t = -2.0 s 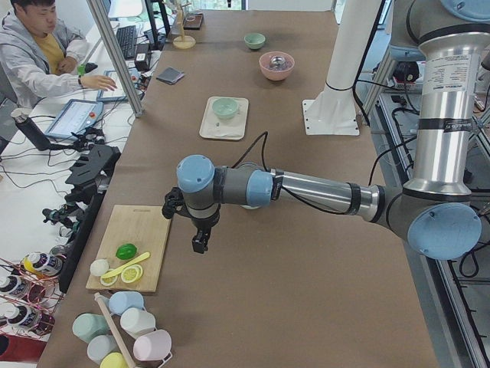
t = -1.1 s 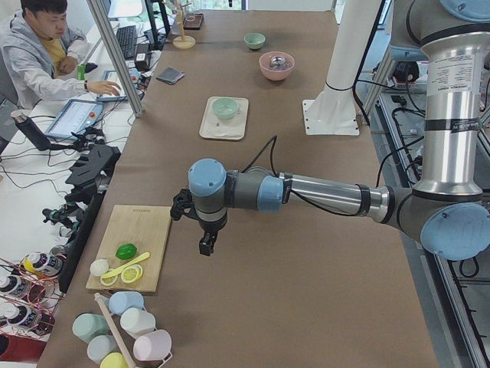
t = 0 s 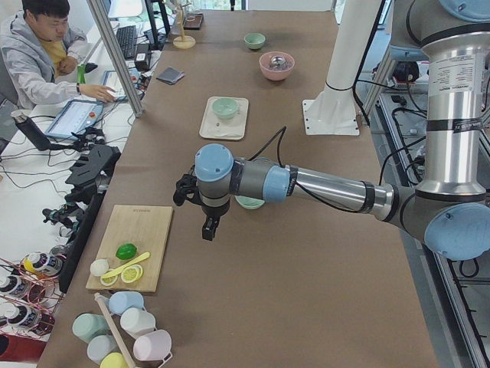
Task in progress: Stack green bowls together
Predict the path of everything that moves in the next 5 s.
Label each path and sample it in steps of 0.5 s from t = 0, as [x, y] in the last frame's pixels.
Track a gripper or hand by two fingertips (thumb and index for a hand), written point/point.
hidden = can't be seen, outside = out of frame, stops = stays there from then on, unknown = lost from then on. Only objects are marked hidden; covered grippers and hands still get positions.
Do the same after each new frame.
green bowl: [254, 41] [254, 41] [254, 41] [254, 41] [254, 41] [254, 41] [254, 41] [249, 45] [237, 55] [225, 64] [223, 75]
hand on the left: [107, 90]/[116, 92] [111, 88]/[120, 92] [116, 86]/[125, 91] [116, 86]/[126, 92] [116, 87]/[126, 93] [116, 87]/[126, 94] [116, 87]/[126, 94] [116, 87]/[126, 94] [116, 87]/[126, 93] [116, 86]/[126, 92] [106, 80]/[115, 86]
robot's left gripper: [211, 235]/[221, 210] [209, 234]/[219, 209] [209, 234]/[219, 208] [210, 235]/[219, 210] [210, 235]/[219, 209] [209, 234]/[218, 209] [208, 233]/[218, 208] [213, 227]/[221, 201] [212, 223]/[220, 197] [213, 214]/[220, 189] [220, 209]/[226, 186]
robot's right gripper: [233, 11]/[232, 4] [233, 15]/[231, 8] [236, 18]/[235, 12] [244, 28]/[242, 23] [249, 34]/[247, 29] [251, 37]/[250, 33] [253, 38]/[252, 36] [253, 38]/[253, 38] [240, 42]/[240, 42] [225, 58]/[226, 58] [231, 74]/[231, 73]

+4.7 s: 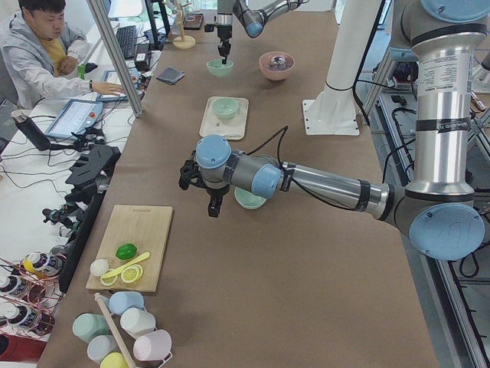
green bowl: [220, 68] [226, 80] [230, 89] [228, 93] [226, 97] [225, 98] [224, 99] [224, 101] [224, 103] hidden hidden
green bowl: [250, 196] [250, 196] [250, 196] [250, 196] [250, 196] hidden hidden hidden [245, 133] [234, 117] [226, 106]
hand on the left: [116, 86]/[126, 92] [99, 76]/[107, 81] [84, 75]/[92, 80] [76, 98]/[85, 104] [69, 121]/[79, 128] [65, 121]/[75, 129] [61, 122]/[71, 130] [58, 122]/[67, 130] [58, 122]/[67, 130] [62, 121]/[73, 129] [65, 120]/[77, 128]
robot's left gripper: [216, 212]/[222, 188] [225, 208]/[231, 186] [244, 217]/[249, 197] [251, 217]/[256, 198] [249, 215]/[253, 199] [249, 207]/[251, 201] [251, 197]/[251, 197] [248, 178]/[248, 177] [242, 151]/[242, 150] [233, 122]/[233, 122] [230, 111]/[230, 110]
robot's right gripper: [224, 65]/[224, 65] [235, 78]/[235, 78] [233, 86]/[233, 86] [231, 90]/[231, 90] [230, 91]/[230, 91] [229, 92]/[229, 92] [227, 94]/[228, 94] [228, 95]/[228, 95] [226, 96]/[228, 95] [224, 88]/[229, 83] [226, 66]/[231, 62]

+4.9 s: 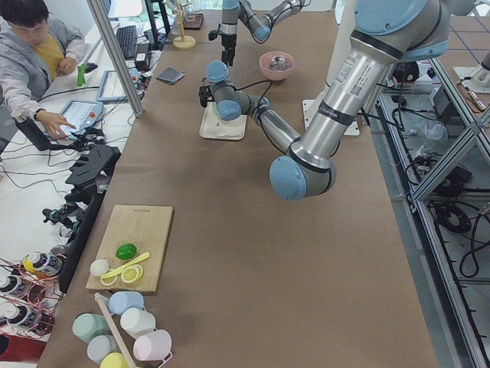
hand on the left: [65, 120]/[77, 128] [66, 120]/[78, 128] [67, 120]/[79, 129] [67, 103]/[77, 110] [67, 79]/[74, 85] [70, 67]/[75, 71] [75, 70]/[80, 73] [77, 71]/[83, 75] [79, 73]/[86, 77] stops
robot's left gripper: [230, 113]/[230, 112] [229, 106]/[229, 106] [227, 106]/[227, 105] [225, 106]/[225, 106] [223, 111]/[223, 103] [217, 118]/[216, 101] [214, 161]/[218, 142] [212, 211]/[222, 190] [220, 239]/[232, 216] [229, 247]/[239, 223] [228, 246]/[238, 221]
robot's right gripper: [225, 72]/[230, 67] [229, 56]/[232, 52] [232, 46]/[235, 42] [234, 41]/[235, 36] [233, 40]/[235, 36] [233, 39]/[235, 35] [233, 29]/[233, 24] [235, 18]/[234, 12] [239, 12]/[237, 7] stops

